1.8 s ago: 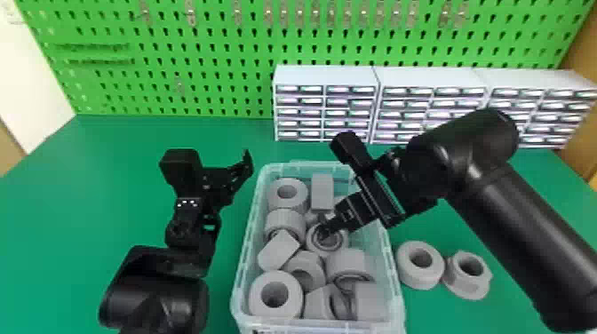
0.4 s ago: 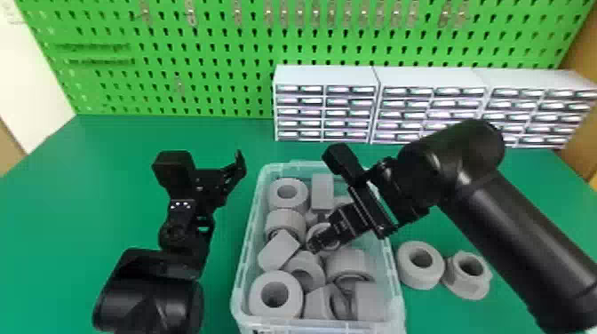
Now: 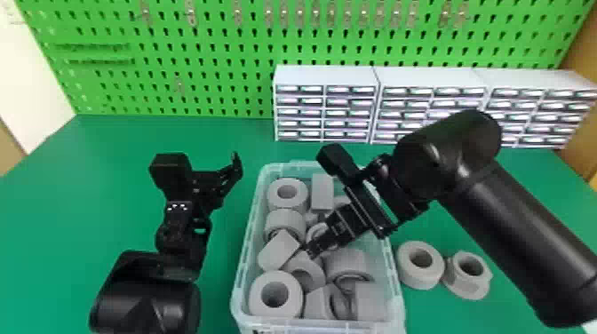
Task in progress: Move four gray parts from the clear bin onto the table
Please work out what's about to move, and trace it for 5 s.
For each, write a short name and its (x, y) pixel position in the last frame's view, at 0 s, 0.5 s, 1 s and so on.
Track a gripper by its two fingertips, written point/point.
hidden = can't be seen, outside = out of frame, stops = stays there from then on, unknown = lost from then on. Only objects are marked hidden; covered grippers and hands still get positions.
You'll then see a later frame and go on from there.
gray round nut: (275, 298) (275, 298) (275, 298) (275, 298) (275, 298) (275, 298) (275, 298) (275, 298) (275, 298) (277, 294) (279, 277)
robot's left gripper: (188, 155)/(237, 154) (186, 153)/(235, 152) (185, 150)/(234, 149) (186, 144)/(235, 143) (186, 143)/(236, 142) (186, 143)/(236, 142) (186, 139)/(235, 138) (185, 135)/(235, 134) stops
robot's right gripper: (308, 252)/(332, 240) (301, 259)/(324, 245) (296, 271)/(318, 256) (290, 271)/(312, 255) (281, 274)/(302, 257) (280, 278)/(300, 261) (280, 282)/(300, 264) (277, 282)/(297, 264) (278, 290)/(297, 273) (285, 288)/(294, 278) (280, 269)/(286, 263)

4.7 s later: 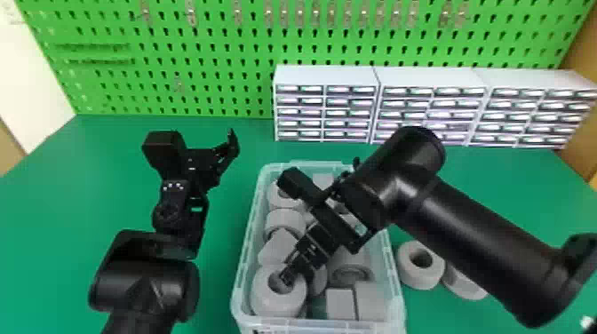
gray round nut: (278, 291) (281, 268) (283, 244) (295, 213) (312, 184) (333, 165) (357, 149) (385, 138) (420, 141) (450, 152) (457, 177)
robot's left gripper: (182, 131)/(233, 130) (182, 134)/(232, 133) (183, 136)/(233, 134) (185, 138)/(236, 137) (186, 141)/(236, 140) (187, 143)/(237, 142) (188, 148)/(238, 147) (187, 152)/(237, 151) stops
robot's right gripper: (282, 281)/(288, 274) (280, 260)/(287, 254) (286, 236)/(292, 231) (298, 203)/(305, 199) (315, 176)/(323, 173) (336, 156)/(343, 154) (365, 143)/(373, 142) (394, 134)/(402, 134) (430, 136)/(439, 137) (463, 148)/(473, 151) (475, 172)/(486, 175)

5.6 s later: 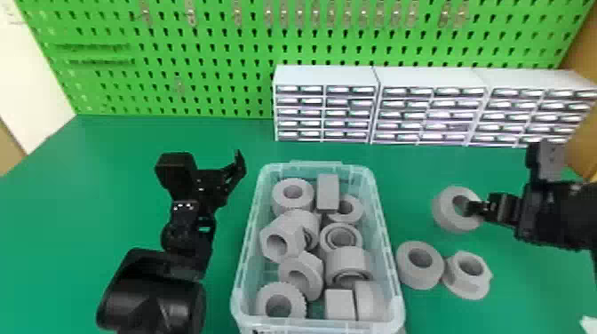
gray round nut: (457, 209) (468, 230) (478, 242) (482, 249) stops
gray flanged hex nut: (467, 275) (467, 275) (467, 278) (465, 290) stops
robot's left gripper: (190, 153)/(240, 151) (190, 154)/(239, 152) (191, 154)/(240, 152) (190, 155)/(239, 153) (187, 160)/(236, 157) (187, 161)/(236, 158) (187, 160)/(236, 157) (189, 154)/(238, 152) (185, 154)/(235, 152) (182, 155)/(231, 154) (178, 156)/(227, 154)
robot's right gripper: (470, 207)/(481, 210) (477, 229)/(488, 233) (493, 243)/(505, 246) (485, 240)/(511, 248) (478, 204)/(510, 209) (471, 157)/(501, 161) (443, 130)/(472, 132) (408, 116)/(435, 115) (368, 119)/(394, 117) (340, 133)/(364, 130) (330, 144)/(355, 139)

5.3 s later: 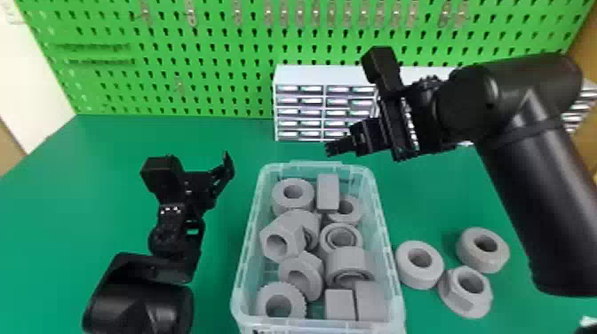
robot's left gripper: (178, 155)/(228, 153) (178, 155)/(228, 153) (181, 155)/(230, 153) (181, 155)/(231, 153) (184, 155)/(233, 154) (185, 154)/(234, 153) (187, 154)/(236, 153) (189, 152)/(239, 151) stops
robot's right gripper: (327, 149)/(352, 144) (326, 163)/(350, 157) (327, 174)/(351, 168) (331, 182)/(354, 176) (325, 180)/(350, 176) (318, 181)/(346, 178) (320, 184)/(350, 181) (318, 188)/(348, 186) (317, 189)/(347, 187) (314, 190)/(342, 188) (312, 191)/(330, 190)

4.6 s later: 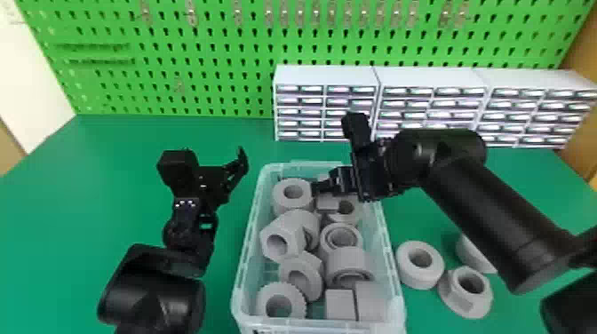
gray hex nut: (327, 194) (323, 194) (322, 188) (315, 172) (323, 159) (343, 153) (374, 154) (398, 162) (421, 175) (442, 192) (451, 212)
robot's left gripper: (193, 149)/(242, 148) (192, 150)/(241, 149) (191, 154)/(239, 153) (190, 156)/(238, 154) (189, 158)/(237, 157) (185, 161)/(233, 160) stops
robot's right gripper: (313, 190)/(339, 188) (312, 192)/(330, 191) (311, 186)/(329, 184) (305, 170)/(324, 167) (310, 156)/(329, 153) (329, 148)/(349, 145) (367, 148)/(387, 147) (388, 155)/(409, 155) (412, 166)/(433, 168) (429, 185)/(451, 187) (441, 207)/(463, 210)

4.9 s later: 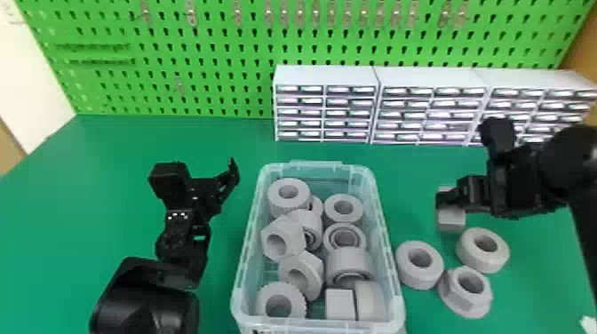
gray hex nut: (451, 209) (453, 224) (452, 229) (453, 230) (454, 232) (455, 241) (451, 237) stops
robot's right gripper: (439, 202)/(461, 205) (443, 217)/(465, 220) (441, 222)/(464, 225) (440, 223)/(462, 227) (443, 225)/(465, 228) (442, 225)/(472, 229) (442, 224)/(476, 228) (443, 224)/(478, 228) (440, 206)/(475, 211) (455, 167)/(492, 174) (467, 153)/(503, 160)

